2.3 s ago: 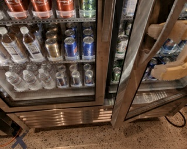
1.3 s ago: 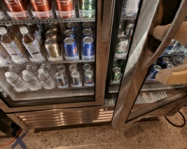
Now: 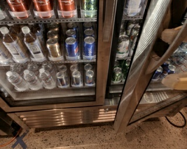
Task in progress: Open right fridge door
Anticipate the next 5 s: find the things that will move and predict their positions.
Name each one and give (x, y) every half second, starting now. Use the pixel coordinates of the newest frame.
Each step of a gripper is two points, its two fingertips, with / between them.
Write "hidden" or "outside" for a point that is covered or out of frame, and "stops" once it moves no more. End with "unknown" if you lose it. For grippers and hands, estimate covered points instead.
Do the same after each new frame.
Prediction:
robot gripper: (162, 35)/(162, 82) (158, 33)/(158, 79) (156, 31)/(152, 74) (156, 31)/(152, 74) (157, 32)/(152, 74) (158, 32)/(153, 76) (161, 34)/(156, 78) (165, 36)/(160, 80) (167, 37)/(161, 82) (164, 36)/(156, 64) (163, 36)/(158, 47)

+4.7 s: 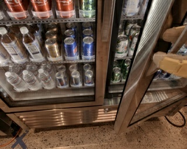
steel-framed glass fridge door: (161, 63) (161, 64) (161, 64) (161, 64) (161, 64) (160, 63) (157, 61) (161, 64) (164, 69) (166, 77) (166, 89)
robot gripper: (163, 36)/(154, 58) (164, 36)/(160, 46) (166, 37)/(164, 41) (166, 37)/(163, 41) (165, 36)/(163, 41) (166, 34)/(155, 59) (180, 31)/(157, 80) (186, 36)/(173, 84) outside outside outside

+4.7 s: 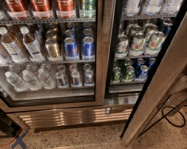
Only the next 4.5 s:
steel-framed glass fridge door: (167, 80) (166, 93) (166, 107) (170, 124) (173, 130) stops

